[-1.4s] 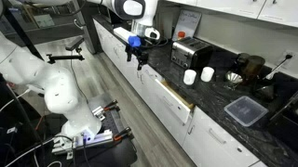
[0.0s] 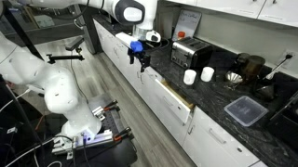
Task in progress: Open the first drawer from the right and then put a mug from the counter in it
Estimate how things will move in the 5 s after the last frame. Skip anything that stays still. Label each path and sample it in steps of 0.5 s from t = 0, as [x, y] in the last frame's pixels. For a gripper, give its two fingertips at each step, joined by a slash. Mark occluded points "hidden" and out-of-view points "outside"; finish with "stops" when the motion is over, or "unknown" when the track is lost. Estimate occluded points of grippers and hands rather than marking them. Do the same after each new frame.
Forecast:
gripper: [143, 72]/[133, 65] [151, 78]/[140, 72] [158, 86]/[145, 84] [160, 86]/[148, 87] [162, 86]/[151, 88] [162, 86]/[151, 88] [164, 84]/[153, 87] [167, 84]/[156, 89] [168, 86]/[158, 92] [170, 87]/[161, 93] [169, 89]/[161, 96]

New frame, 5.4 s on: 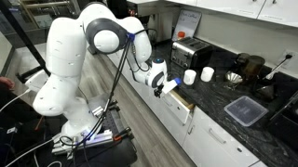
white wooden drawer: [175, 100] [174, 101] [172, 102] [172, 102] [171, 102] [171, 103] [171, 103] [171, 103] [168, 104] [166, 106] [165, 106]
gripper: [167, 90]/[160, 97] [165, 91]/[157, 97] [162, 92]/[153, 97] [158, 92]/[149, 97] [153, 94]/[143, 98] [158, 89]/[148, 94] [161, 92]/[152, 97] [160, 95]/[152, 100] [156, 97]/[148, 101] [151, 98]/[143, 102] [156, 91]/[148, 95]

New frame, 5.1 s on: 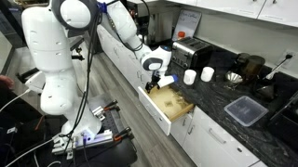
white mug: [189, 77] [189, 77] [189, 77] [189, 77] [189, 77] [189, 77] [189, 77] [189, 77] [189, 77] [186, 75] [180, 74]
gripper: [158, 89]/[149, 93] [170, 78]/[160, 82] [181, 72]/[171, 77] [189, 71]/[179, 76] [193, 73]/[182, 78] [193, 76]/[182, 80] [189, 78]/[182, 81] [186, 80]/[184, 81] [185, 81]/[184, 81] [182, 79]/[181, 79] [176, 77]/[175, 77]

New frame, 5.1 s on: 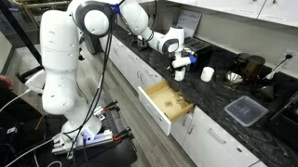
white mug: [180, 73] [172, 76] [166, 80] [162, 85] [161, 91] [159, 95] [160, 95] [161, 96] hidden [162, 94] [162, 94]
gripper: [175, 77]/[175, 77] [167, 79]/[166, 79] [162, 83]/[161, 83] [157, 88]/[156, 88] [156, 93]/[155, 93] [155, 99]/[155, 99] [158, 98]/[155, 100] [161, 95]/[154, 99] [165, 89]/[157, 95] [169, 82]/[161, 88] [171, 75]/[163, 80]

